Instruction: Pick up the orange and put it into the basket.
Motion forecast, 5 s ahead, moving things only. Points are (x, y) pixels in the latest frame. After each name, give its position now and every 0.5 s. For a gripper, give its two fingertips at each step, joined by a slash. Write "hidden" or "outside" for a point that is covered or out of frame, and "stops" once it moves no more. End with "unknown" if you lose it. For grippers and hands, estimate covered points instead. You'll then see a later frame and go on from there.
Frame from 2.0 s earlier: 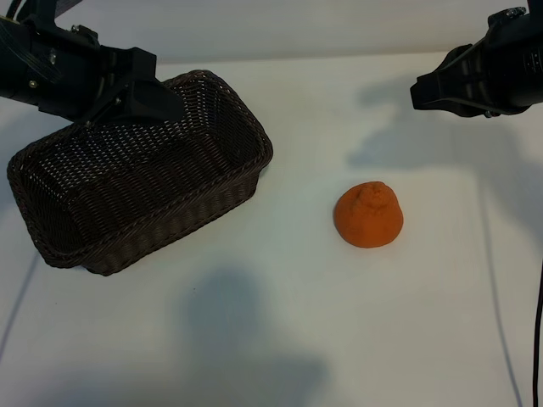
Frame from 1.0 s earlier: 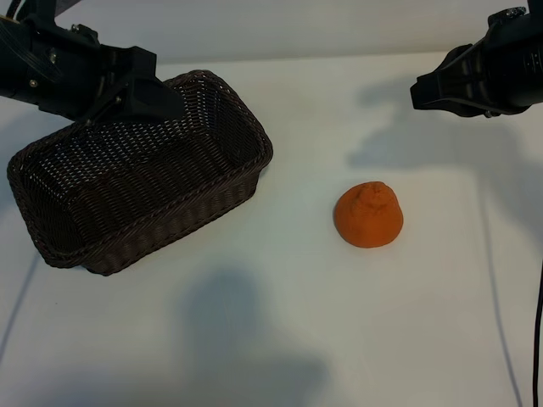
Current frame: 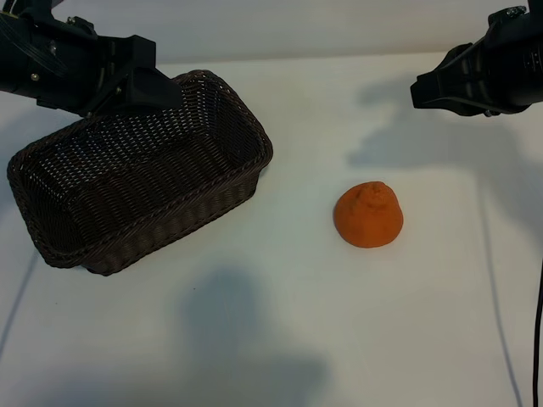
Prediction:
dark brown wicker basket: (141, 171) (141, 171) (141, 171) (141, 171) (141, 171) (141, 171) (142, 171) (146, 170) (150, 170) (153, 178) (150, 177)
robot's left gripper: (167, 104)/(186, 98) (166, 115)/(185, 108) (55, 129)/(75, 119) outside outside outside/(1, 173) outside/(20, 182) (21, 199)/(49, 183) (51, 248)/(79, 232) (64, 243)/(74, 238) (65, 248)/(74, 242)

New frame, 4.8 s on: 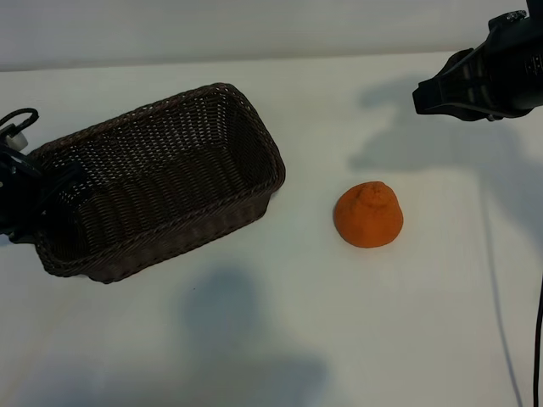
dark brown wicker basket: (154, 182) (142, 165) (136, 149) (140, 147) (167, 147) (200, 146) (214, 144) (214, 148) (228, 160) (228, 161) (233, 163)
robot's left gripper: (65, 246)/(74, 240) (47, 219)/(57, 214) (34, 194)/(44, 190) (36, 194)/(46, 190) (59, 186)/(69, 183) (111, 167)/(120, 165) (117, 173)/(127, 171) (117, 172)/(126, 171) (139, 186)/(147, 184) (139, 186)/(148, 184) (146, 185)/(154, 183)

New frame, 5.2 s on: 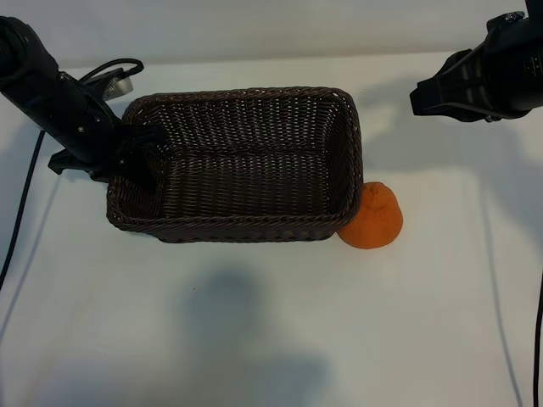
dark brown wicker basket: (236, 165) (231, 171) stops
robot's left gripper: (149, 190)/(157, 188) (140, 198)/(149, 196) (140, 196)/(148, 195) (135, 193)/(157, 187) (126, 191)/(151, 185) (94, 183)/(123, 178) (76, 160)/(105, 153) (57, 129)/(84, 119) (74, 173)/(100, 164) (114, 169)/(138, 162) (119, 169)/(143, 161)

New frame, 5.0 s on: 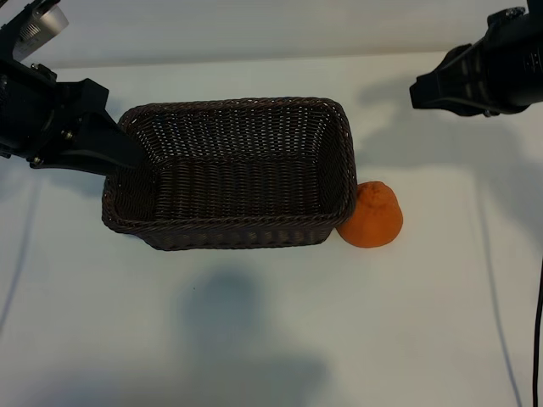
robot's right gripper: (415, 98)/(430, 95) (427, 99)/(452, 92) (449, 125)/(486, 115) (433, 170)/(465, 162) (424, 180)/(455, 174) (390, 189)/(419, 186) (381, 206)/(409, 206) (371, 198)/(398, 200) (352, 209)/(379, 209) (366, 209)/(371, 209) (379, 214)/(383, 214)

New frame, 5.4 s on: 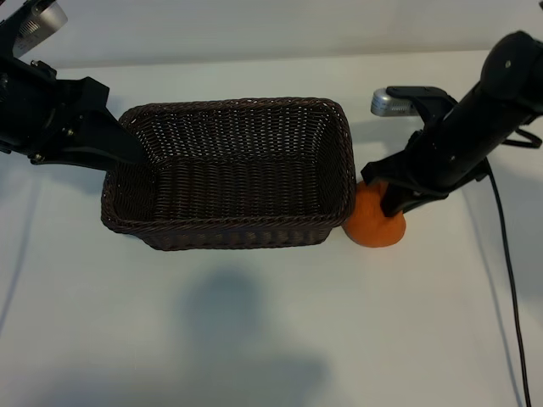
orange: (373, 214) (392, 177) (398, 151) (387, 142) (344, 147) (313, 145) (308, 141) (287, 154) (282, 165) (289, 168) (289, 165)
robot's right gripper: (385, 215)/(389, 214) (403, 181)/(407, 181) (417, 132)/(421, 132) (407, 128)/(411, 127) (351, 137)/(355, 136) (317, 133)/(321, 132) (310, 129)/(314, 128) (283, 132)/(287, 131) (281, 164)/(285, 163) (289, 159)/(293, 158) (283, 157)/(293, 155)

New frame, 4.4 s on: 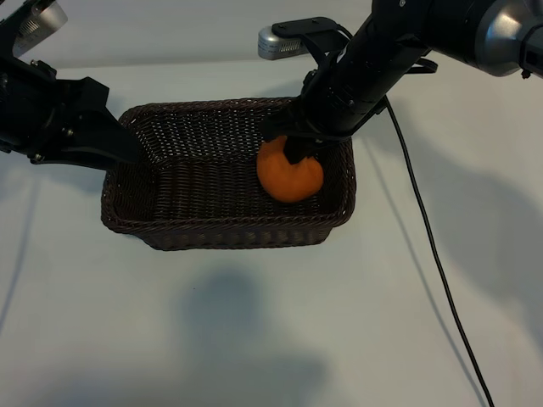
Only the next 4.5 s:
orange: (289, 168) (289, 166) (290, 178) stops
robot's right gripper: (288, 159)/(292, 158) (285, 157)/(292, 155) (270, 159)/(297, 152) (271, 149)/(298, 142) (290, 121)/(317, 110) (316, 131)/(343, 117) (367, 123)/(394, 113) (376, 111)/(401, 103) (383, 121)/(406, 110) (384, 121)/(408, 110)

